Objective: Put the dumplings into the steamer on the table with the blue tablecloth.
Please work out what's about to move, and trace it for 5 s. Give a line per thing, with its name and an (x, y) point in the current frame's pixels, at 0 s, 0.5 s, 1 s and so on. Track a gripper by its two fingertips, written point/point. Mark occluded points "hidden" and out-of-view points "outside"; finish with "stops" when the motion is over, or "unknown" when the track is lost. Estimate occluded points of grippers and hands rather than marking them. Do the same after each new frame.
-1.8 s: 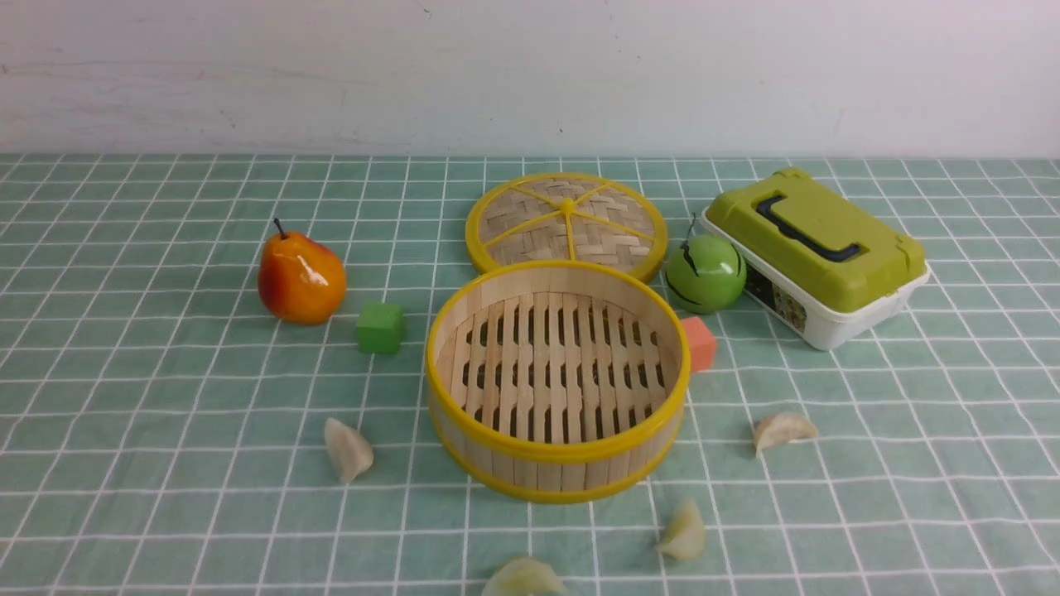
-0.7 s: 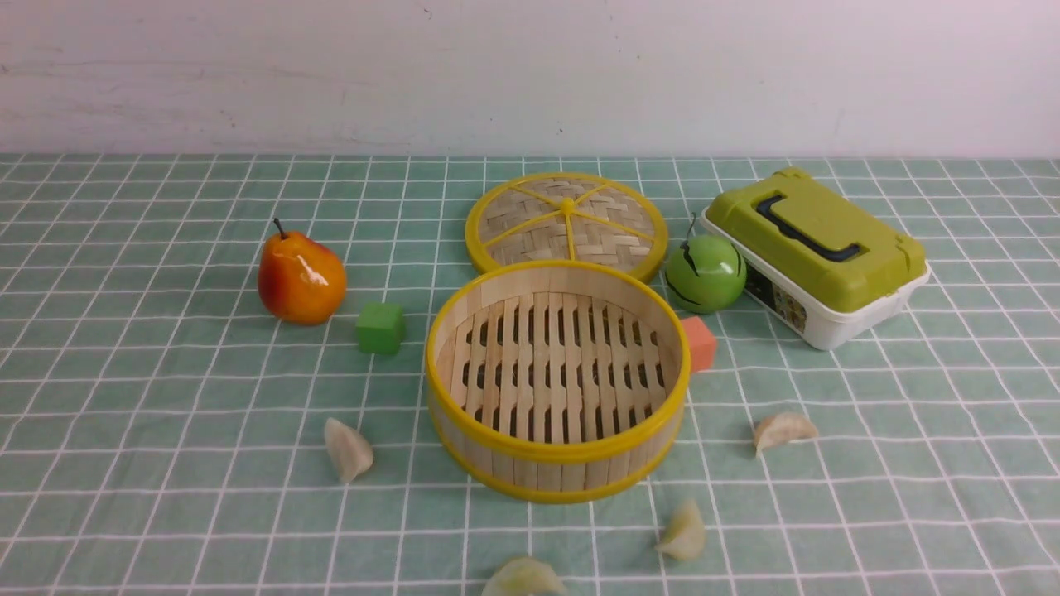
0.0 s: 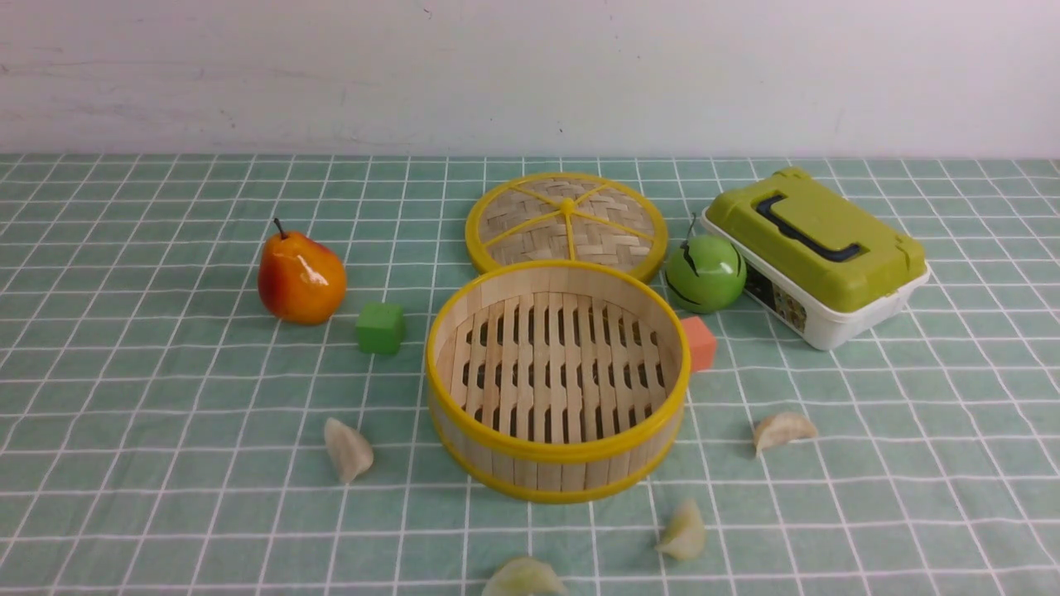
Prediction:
white dumpling: (348, 450) (348, 450) (348, 450) (348, 450) (348, 450) (354, 427) (421, 328) (593, 309) (595, 338) stops
robot's left gripper: outside outside/(63, 590) (42, 520)/(46, 517) (59, 505)/(65, 504) (276, 430)/(363, 415) (336, 472)/(379, 463) (404, 298)/(439, 295) (590, 328)/(621, 329) (559, 301)/(637, 309) (535, 256)/(596, 296) (506, 510)/(531, 570)
robot's right gripper: outside outside outside (920, 431)/(921, 431) (897, 448)/(898, 448) (904, 453)/(907, 452) (906, 444)/(909, 442) (904, 457)/(910, 454) (904, 462)/(911, 459) (973, 447)/(981, 442) outside

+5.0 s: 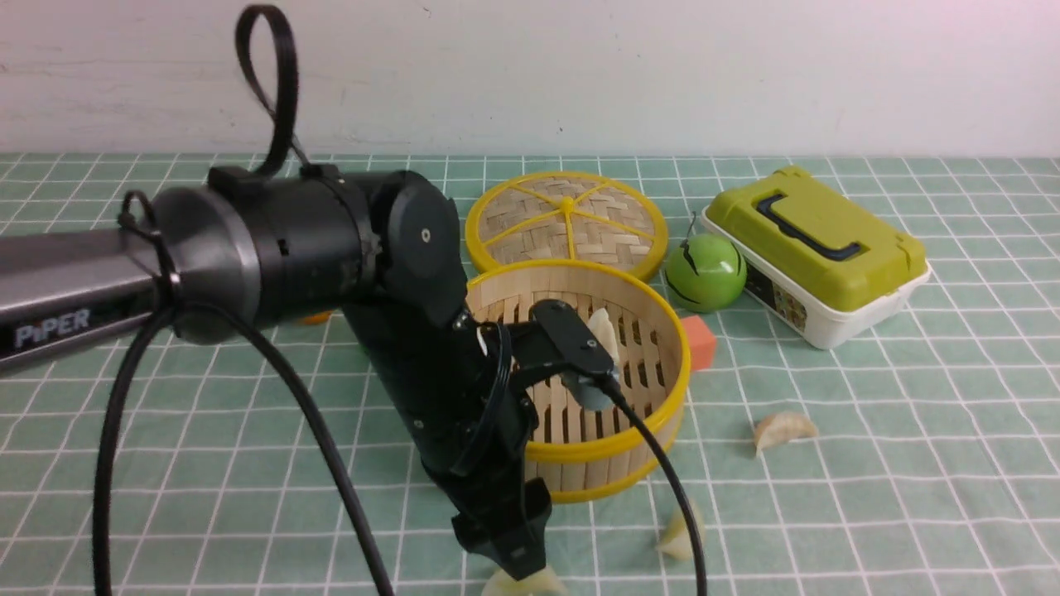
pale green dumpling: (523, 581) hidden hidden (533, 310) (524, 329) stops
pale green dumpling: (682, 533) (682, 533) (682, 533) (682, 533) (682, 533) (682, 533) (682, 533) (682, 533) (688, 540) (696, 493) (618, 400)
robot's left gripper: (506, 510)/(531, 570) (516, 558)/outside (522, 569)/outside (533, 270)/(558, 275) (498, 318)/(551, 325) (449, 83)/(469, 85) (273, 296)/(273, 296) (154, 473)/(154, 473) (165, 457)/(165, 457) (164, 458)/(164, 458) (136, 522)/(136, 522)
robot's right gripper: outside outside outside outside (1006, 433)/(1022, 427) (863, 396)/(886, 390) (712, 488)/(746, 452) (652, 549)/(716, 533) (648, 553)/(710, 539) (673, 552)/(705, 543) (592, 330)/(622, 321)

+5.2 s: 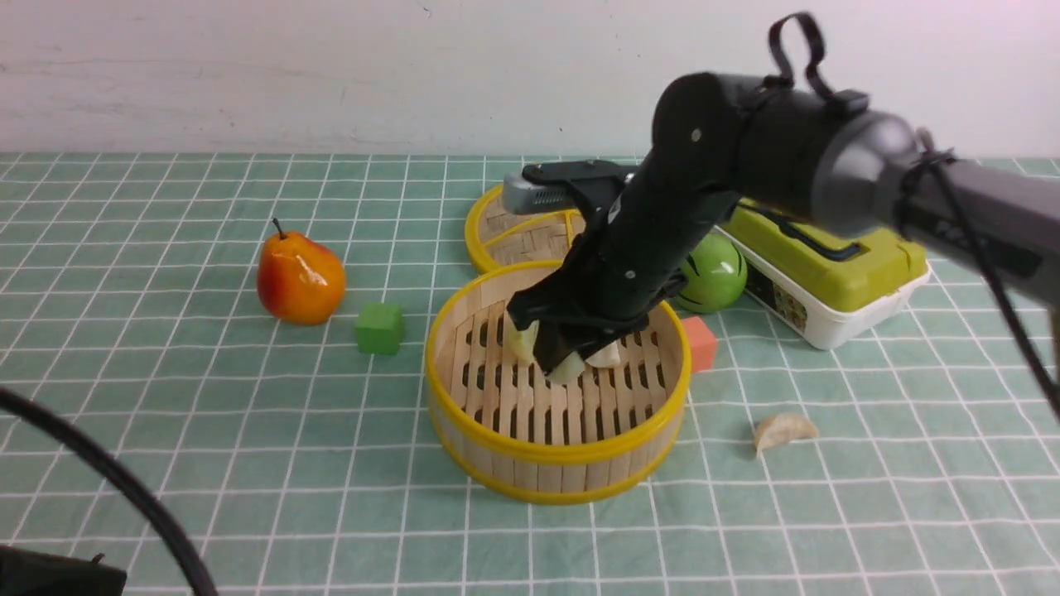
white dumpling: (600, 339) (600, 339) (600, 339) (600, 339) (600, 339) (600, 339) (600, 339) hidden (581, 353) stops
white dumpling: (783, 430) (783, 430) (783, 430) (781, 432) (773, 437) (776, 441) (778, 396) (674, 363) (608, 378) (608, 389) (606, 389)
robot's left gripper: (100, 589)/(100, 589) (61, 581)/(61, 581) (61, 580)/(61, 580) (63, 564)/(64, 564) (72, 569)/(72, 569) (72, 569)/(72, 569) (69, 571)/(72, 572) (81, 542)/(85, 543) (61, 585)/(67, 588) outside (79, 566)/(89, 570)
robot's right gripper: (543, 356)/(572, 349) (516, 390)/(578, 375) (712, 274)/(766, 248) (827, 439)/(873, 414) (767, 432)/(802, 393) (750, 456)/(779, 420) (766, 455)/(780, 439) (618, 313)/(638, 298) (586, 391)/(618, 372) (630, 262)/(664, 245) (869, 155)/(870, 155)

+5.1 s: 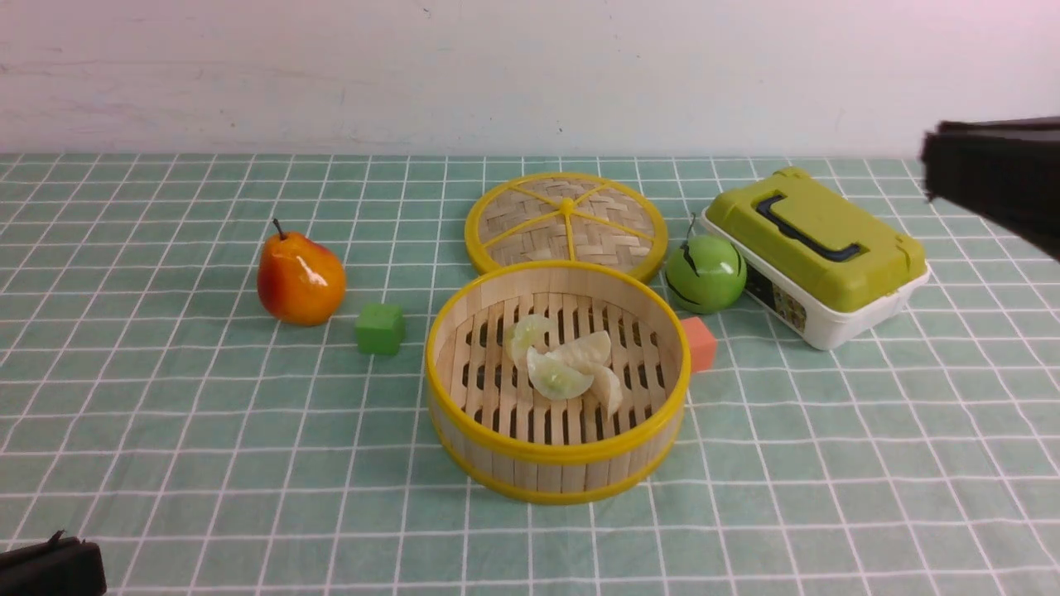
robot's left gripper: (79, 566)/(89, 570) (78, 566)/(89, 570) (79, 568)/(92, 573) (78, 568)/(93, 574) (77, 569)/(94, 575) (77, 572)/(94, 579) (75, 571)/(96, 580) (76, 494)/(77, 495) outside outside outside
robot's right gripper: (927, 147)/(928, 147) outside outside outside outside stops

